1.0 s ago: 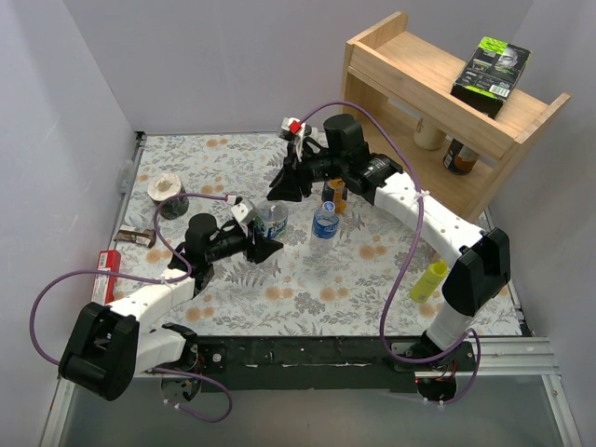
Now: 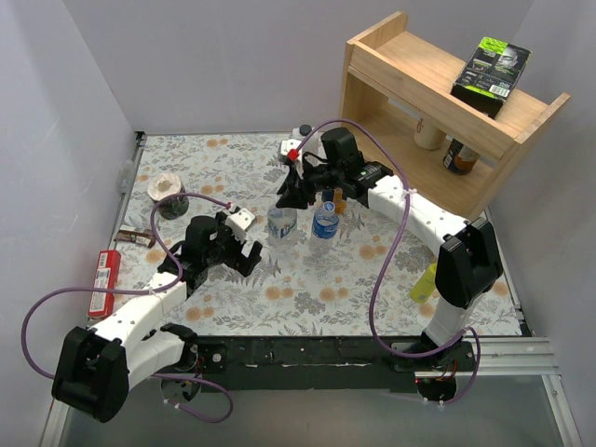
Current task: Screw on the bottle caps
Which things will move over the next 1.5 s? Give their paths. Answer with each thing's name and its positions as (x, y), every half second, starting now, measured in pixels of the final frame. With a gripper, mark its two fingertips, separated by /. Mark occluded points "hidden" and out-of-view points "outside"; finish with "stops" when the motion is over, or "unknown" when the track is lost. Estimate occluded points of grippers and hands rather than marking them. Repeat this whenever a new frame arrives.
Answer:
robot's right gripper: (276, 203)/(277, 193) (277, 206)/(278, 196) (277, 207)/(278, 195) (277, 207)/(281, 180)

